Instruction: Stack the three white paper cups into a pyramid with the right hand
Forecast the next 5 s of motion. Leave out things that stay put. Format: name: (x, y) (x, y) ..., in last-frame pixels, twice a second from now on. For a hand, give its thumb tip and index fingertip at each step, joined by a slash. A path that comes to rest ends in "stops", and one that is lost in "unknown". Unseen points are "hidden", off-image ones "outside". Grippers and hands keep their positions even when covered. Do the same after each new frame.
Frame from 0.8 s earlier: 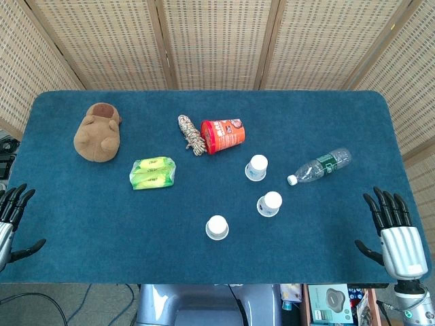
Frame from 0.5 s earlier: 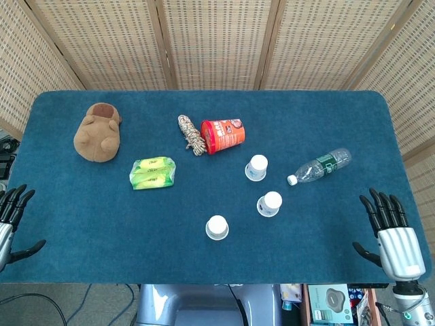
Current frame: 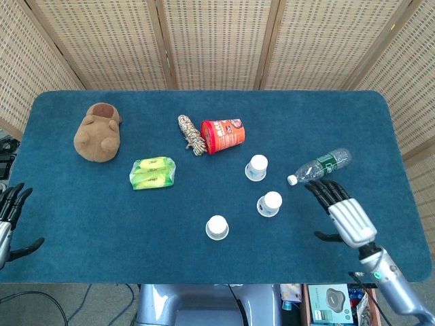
white paper cup: (270, 204) (270, 204) (270, 204) (269, 212) (262, 230) (252, 228) (245, 228) (241, 228) stops
left robot hand: (44, 239)/(32, 189) (41, 234)/(28, 184) (40, 233)/(26, 183) (43, 235)/(32, 184) (43, 238)/(31, 187) (43, 238)/(31, 187) (43, 239)/(31, 188) (41, 239)/(30, 188) (41, 238)/(29, 187) (40, 235)/(26, 184) (39, 232)/(26, 181)
right robot hand: (315, 233)/(305, 185) (281, 217)/(266, 177) (268, 213)/(259, 188) (270, 219)/(262, 202) (264, 239)/(254, 223) (252, 238)/(242, 221) (245, 237)/(235, 221) (245, 242)/(220, 209) (245, 236)/(221, 195) (253, 200)/(239, 161) (256, 178)/(249, 144)

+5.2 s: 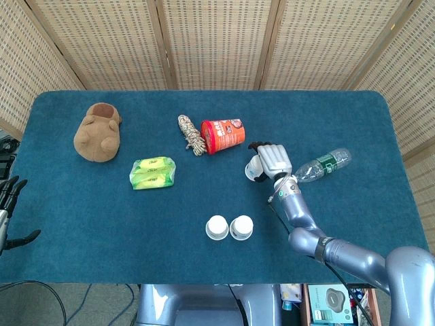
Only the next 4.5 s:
white paper cup: (256, 168) (256, 168) (251, 174) (241, 191) (242, 212) (237, 223) stops
left robot hand: (40, 231)/(27, 180) (40, 230)/(27, 179) (42, 231)/(30, 181) (46, 234)/(36, 184) (45, 237)/(35, 186) (46, 238)/(36, 187) (46, 238)/(36, 187) (44, 238)/(34, 187) stops
right robot hand: (255, 179)/(249, 147) (254, 174)/(251, 152) (250, 180)/(247, 160) (243, 199)/(235, 178) (245, 221)/(235, 201) (241, 232)/(230, 212) (235, 235)/(223, 216) (233, 234)/(221, 215) (238, 239)/(212, 203) (254, 233)/(227, 189)

